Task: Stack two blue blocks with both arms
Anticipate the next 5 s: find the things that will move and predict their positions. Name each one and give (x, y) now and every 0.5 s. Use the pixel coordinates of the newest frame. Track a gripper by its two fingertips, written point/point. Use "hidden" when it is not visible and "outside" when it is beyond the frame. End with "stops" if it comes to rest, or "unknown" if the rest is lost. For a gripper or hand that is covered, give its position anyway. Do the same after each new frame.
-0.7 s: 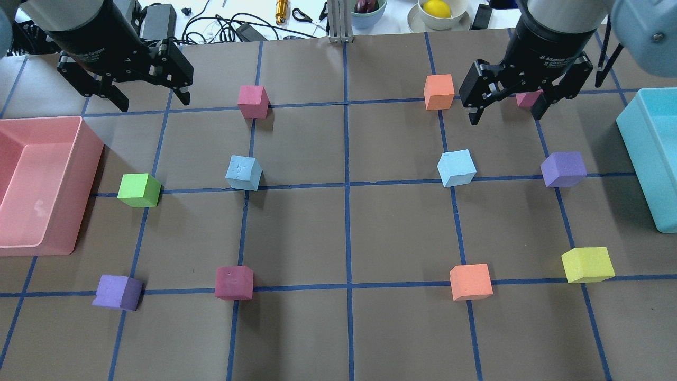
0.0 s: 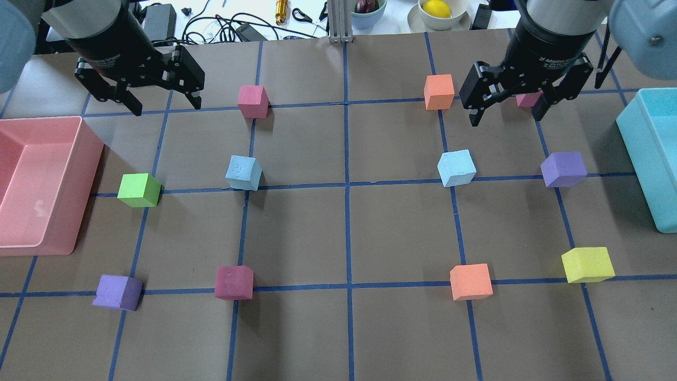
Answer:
light blue block: (243, 173) (243, 173) (243, 173) (243, 173) (243, 173) (243, 173) (243, 173) (245, 173) (240, 166) (236, 158) (234, 144)
light blue block: (457, 168) (457, 168) (457, 168) (457, 168) (457, 168) (457, 168) (457, 168) (443, 156) (393, 138) (355, 130) (348, 137)
robot's left gripper: (144, 113)/(198, 106) (188, 130)/(233, 125) (219, 156)/(258, 153) (225, 167)/(262, 167) (229, 177)/(265, 177) (227, 177)/(262, 178) (228, 177)/(262, 178) (236, 178)/(257, 179) (231, 170)/(252, 171) (227, 165)/(248, 165) (225, 150)/(245, 150)
robot's right gripper: (474, 122)/(531, 117) (473, 125)/(529, 120) (459, 131)/(507, 125) (459, 137)/(497, 129) (451, 144)/(487, 139) (441, 159)/(476, 156) (438, 172)/(470, 167) (434, 162)/(456, 158) (375, 135)/(398, 133) (343, 133)/(364, 134) (340, 139)/(361, 140)

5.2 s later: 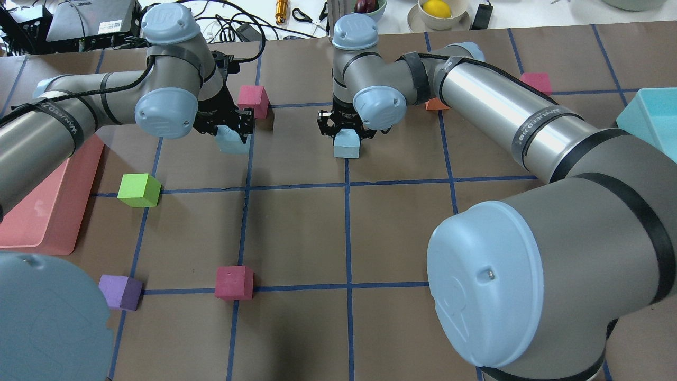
light blue block: (233, 135) (235, 124) (238, 113) (265, 111) (305, 105) (325, 118) (338, 128) stops
robot's left gripper: (224, 142)/(245, 142) (222, 128)/(243, 128) (228, 118)/(249, 118) (253, 115)/(274, 114) (298, 110)/(319, 108) (323, 124)/(344, 123) (328, 132)/(348, 130) (330, 136)/(350, 134) (326, 138)/(363, 132) (290, 105)/(331, 100) (195, 91)/(243, 89)
robot's right gripper: (337, 143)/(358, 144) (331, 146)/(359, 149) (334, 128)/(370, 132) (379, 102)/(421, 106) (426, 115)/(473, 116) (447, 117)/(499, 116) (468, 118)/(522, 117) (473, 130)/(529, 130) stops

